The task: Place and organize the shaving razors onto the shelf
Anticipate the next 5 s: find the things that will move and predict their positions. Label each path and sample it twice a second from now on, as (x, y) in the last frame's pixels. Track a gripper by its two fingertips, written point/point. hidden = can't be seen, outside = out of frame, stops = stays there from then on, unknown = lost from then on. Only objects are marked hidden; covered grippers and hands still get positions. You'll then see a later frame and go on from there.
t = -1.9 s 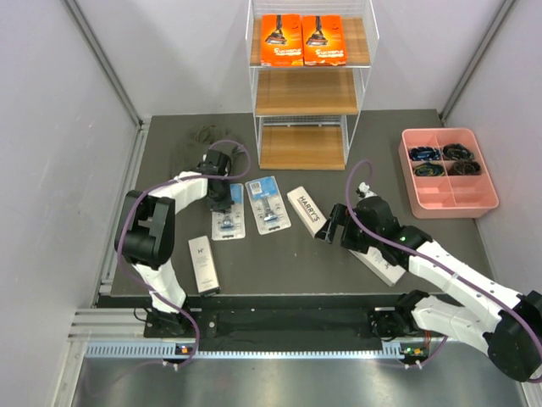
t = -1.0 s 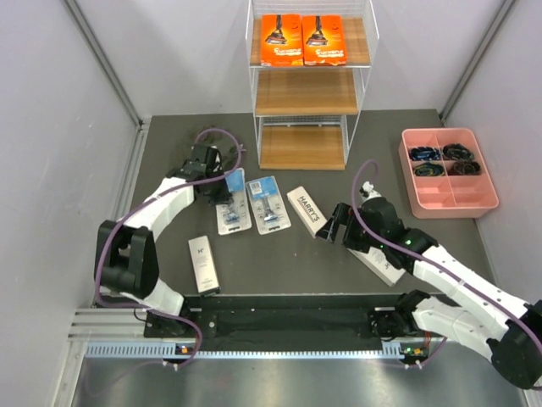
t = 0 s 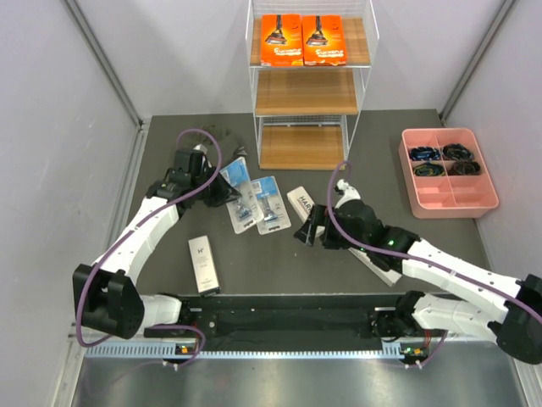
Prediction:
blue razor blister pack: (241, 195) (245, 194) (247, 194) (248, 192) (249, 192) (252, 195) (255, 196) (270, 174) (280, 159) (286, 128) (277, 111)
robot's left gripper: (237, 196)/(238, 195) (242, 195)/(243, 194) (245, 194)/(246, 193) (246, 192)/(247, 191) (244, 194)/(250, 189) (226, 194)/(247, 181) (201, 190)/(228, 179) (198, 197)/(225, 187) stops
robot's right gripper: (296, 234)/(319, 236) (253, 219)/(276, 217) (248, 217)/(262, 216) (254, 215)/(255, 215) (255, 216)/(256, 216) (259, 219)/(260, 219) (263, 220)/(263, 220) (280, 196)/(281, 197) (288, 183)/(288, 183) (292, 152)/(292, 153) (282, 131)/(282, 132)

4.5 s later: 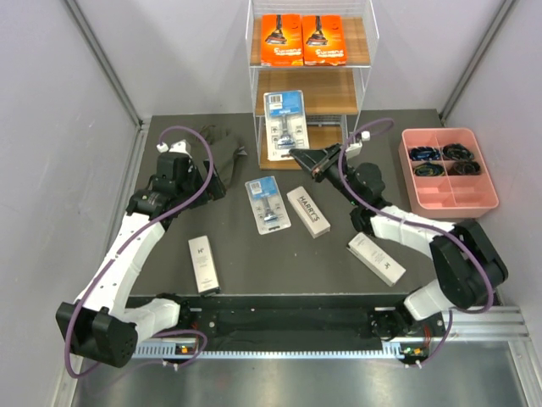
blue razor blister pack: (286, 125) (276, 109) (276, 105) (277, 100) (278, 101) (279, 101) (279, 101) (281, 97) (282, 92) stops
robot's left gripper: (197, 199)/(225, 189) (198, 199)/(225, 189) (199, 199)/(226, 190) (202, 201)/(229, 192) (239, 175)/(239, 175) (275, 151)/(275, 151) (277, 136)/(277, 136) (276, 126)/(276, 126) (279, 120)/(279, 120) (275, 145)/(279, 145) (249, 168)/(271, 168)
robot's right gripper: (292, 150)/(292, 151) (281, 130)/(281, 131) (279, 126)/(280, 127) (279, 117)/(280, 118) (280, 115)/(281, 120) (280, 112)/(282, 121) (280, 113)/(282, 122) (280, 113)/(282, 123) (281, 118)/(283, 128) (291, 124)/(293, 135) (302, 154)/(312, 168)

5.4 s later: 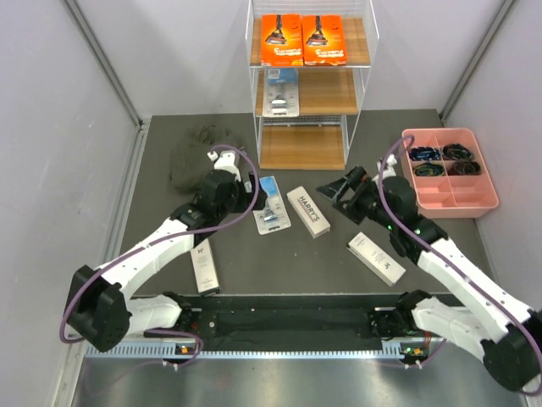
blue razor blister pack: (268, 204) (268, 204) (268, 204) (268, 204) (270, 203) (266, 204) (261, 199) (256, 195) (258, 192) (258, 193) (261, 197)
robot's left gripper: (239, 197)/(266, 195) (245, 210)/(270, 207) (263, 210)/(277, 207) (264, 209)/(276, 207) (268, 205)/(271, 204) (264, 204)/(267, 204) (261, 200)/(263, 199) (252, 198)/(254, 196) (255, 195)/(256, 192) (257, 196)/(258, 193) (254, 203)/(260, 185)
robot's right gripper: (317, 189)/(333, 203) (330, 218)/(348, 232) (328, 219)/(347, 233) (328, 219)/(346, 234) (327, 224)/(345, 238) (327, 223)/(345, 237) (328, 222)/(346, 236) (291, 220)/(312, 224) (263, 217)/(277, 216) (263, 210)/(265, 210) (266, 212)/(267, 212)

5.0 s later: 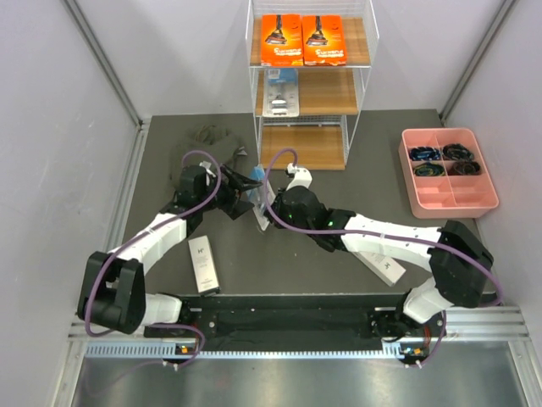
blue razor blister pack: (261, 198) (265, 196) (302, 178) (317, 155) (330, 133) (321, 127) (320, 110) (319, 105) (316, 99) (316, 93) (315, 92)
robot's left gripper: (253, 203)/(261, 183) (232, 195)/(246, 175) (212, 202)/(233, 185) (211, 210)/(232, 194) (211, 210)/(232, 194) (210, 214)/(232, 199) (210, 218)/(232, 202) (208, 218)/(230, 202) (208, 218)/(230, 202) (210, 220)/(232, 205) (213, 221)/(234, 205)
robot's right gripper: (267, 212)/(267, 212) (271, 211)/(272, 211) (300, 201)/(301, 201) (329, 169)/(329, 170) (328, 154)/(328, 154) (320, 145)/(320, 145) (320, 126)/(320, 126) (318, 122)/(319, 123) (316, 116)/(317, 116) (316, 108)/(316, 109) (313, 102)/(315, 109)

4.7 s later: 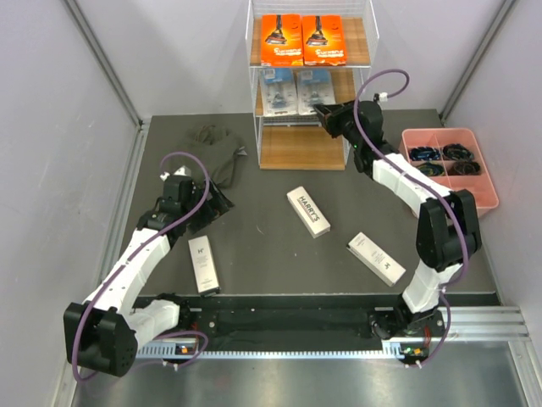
robot's left gripper: (211, 221)/(233, 205) (214, 221)/(235, 206) (216, 225)/(237, 210) (217, 225)/(238, 210) (218, 227)/(238, 212) (218, 228)/(239, 214) (220, 232)/(240, 217) (221, 233)/(241, 218) (222, 233)/(242, 219) (230, 229)/(248, 215) (249, 224)/(267, 212)
robot's right gripper: (316, 108)/(316, 108) (312, 99)/(315, 112) (308, 97)/(315, 120) (309, 111)/(317, 133) (312, 131)/(328, 146) (313, 197)/(341, 199) (309, 221)/(337, 216) (300, 225)/(327, 218) (306, 228)/(324, 224) (307, 225)/(322, 222) (302, 221)/(316, 218)

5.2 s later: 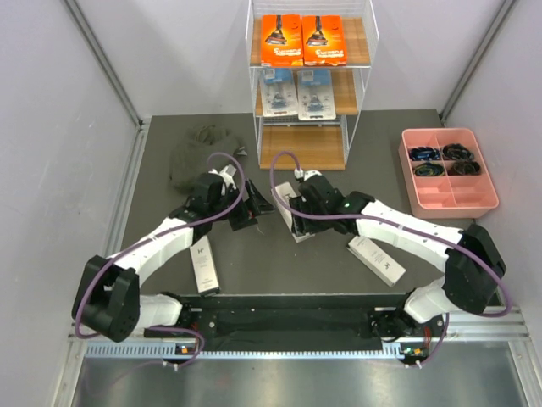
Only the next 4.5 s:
white Harry's razor box: (293, 212) (292, 215) (291, 218) (289, 219) (285, 219) (283, 217) (286, 218) (287, 218) (286, 221) (288, 225)
robot's left gripper: (258, 221)/(276, 209) (277, 218)/(289, 211) (282, 215)/(289, 210) (275, 209)/(281, 205) (276, 210)/(279, 207) (276, 208)/(278, 208) (279, 208)/(281, 207) (282, 207)/(284, 206) (277, 208)/(285, 207) (255, 209)/(273, 209)
robot's right gripper: (295, 230)/(309, 225) (288, 237)/(303, 233) (288, 238)/(305, 234) (288, 230)/(315, 225) (300, 234)/(321, 233) (295, 241)/(306, 242) (298, 239)/(302, 240) (298, 239)/(300, 240) (301, 239)/(302, 239) (304, 240)/(306, 241)

